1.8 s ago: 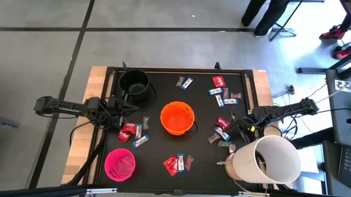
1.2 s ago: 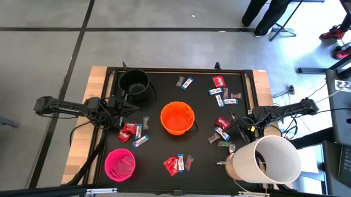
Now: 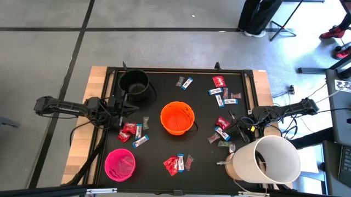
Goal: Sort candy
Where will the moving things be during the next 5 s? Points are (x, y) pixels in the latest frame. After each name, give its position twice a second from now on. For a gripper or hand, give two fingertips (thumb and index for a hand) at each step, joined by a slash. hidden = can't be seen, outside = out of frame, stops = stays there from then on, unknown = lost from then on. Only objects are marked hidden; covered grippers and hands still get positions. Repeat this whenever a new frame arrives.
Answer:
left gripper: (139, 107)/(139, 109) (139, 107)/(139, 109) (139, 107)/(139, 109) (139, 107)/(139, 109) (139, 107)/(139, 109) (139, 107)/(139, 109) (135, 103)/(135, 105) (130, 96)/(130, 98) (140, 100)/(140, 102) (138, 111)/(135, 120) (136, 119)/(131, 131)

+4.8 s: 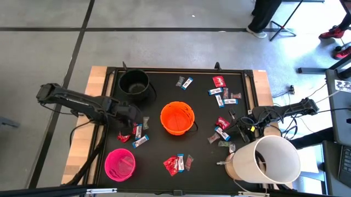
red candy packet: (129, 128) (129, 128) (128, 127) hidden hidden hidden (175, 108) (179, 121) (181, 125) stops
left gripper: (137, 118)/(132, 130) (134, 120)/(129, 132) (132, 125)/(130, 129) (139, 116)/(138, 119) (146, 107)/(146, 110) (160, 103)/(159, 106) (174, 102)/(174, 108) (168, 100)/(168, 114) (154, 103)/(152, 117) (150, 112)/(145, 125) (149, 116)/(144, 127)

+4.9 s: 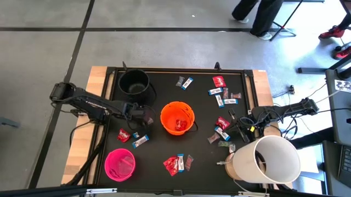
clear-wrapped grey candy: (147, 122) (147, 122) hidden hidden (139, 128) (124, 148) hidden hidden (125, 159) stops
left gripper: (149, 115)/(144, 127) (149, 117)/(144, 127) (147, 119)/(145, 125) (146, 120)/(144, 123) (139, 127)/(137, 129) (124, 148)/(121, 150) (119, 154)/(117, 156) (124, 150)/(113, 158) (137, 130)/(127, 142) (143, 123)/(135, 136) (143, 124)/(136, 136)
person's hand: outside outside outside (228, 7)/(230, 9) (197, 28)/(200, 33) (142, 33)/(146, 37) (70, 41)/(74, 47) (1, 28)/(4, 33) outside outside outside

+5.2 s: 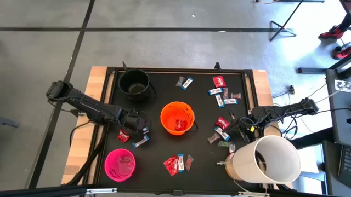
blue and white candy bar: (141, 132) (141, 132) (141, 132) (140, 132) (141, 125) (137, 90) (132, 78) hidden (136, 88) stops
left gripper: (143, 125)/(135, 137) (142, 127)/(137, 138) (142, 129)/(138, 137) (141, 131)/(139, 135) (140, 124)/(138, 127) (137, 88)/(137, 92) (133, 76)/(135, 83) (133, 81)/(136, 93) (132, 100)/(130, 112) (129, 120)/(122, 131) (128, 124)/(121, 134)

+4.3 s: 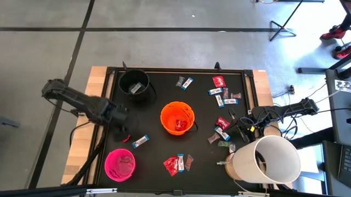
red candy packet: (124, 135) hidden hidden hidden hidden hidden hidden hidden (122, 128) stops
pink bucket: (120, 165) (118, 169) (117, 173) (116, 175) (122, 174) (129, 174) (127, 174) (126, 174) (126, 174) (122, 173) (117, 171)
left gripper: (129, 118)/(123, 129) (128, 122)/(122, 133) (128, 127)/(121, 137) (127, 129)/(120, 139) (127, 128)/(120, 138) (128, 129)/(120, 138) (132, 131)/(123, 141) (134, 137)/(124, 146) (132, 152)/(121, 160) (129, 159)/(120, 165) (125, 161)/(120, 164)

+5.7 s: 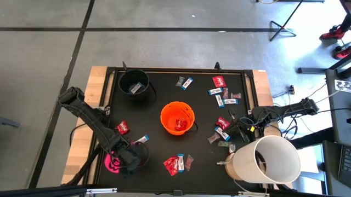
clear-wrapped grey candy: hidden hidden (135, 152) (131, 157) (123, 158) stops
pink bucket: (119, 159) (131, 146) (128, 153) (124, 160) (116, 163) stops
left gripper: (122, 155)/(119, 157) (123, 140)/(120, 142) (118, 150)/(115, 152) (114, 157)/(111, 158) (110, 158)/(107, 160) (113, 155)/(106, 158) (118, 147)/(107, 153) (122, 137)/(112, 145) (127, 127)/(116, 137) (127, 124)/(118, 134) (127, 124)/(119, 134)

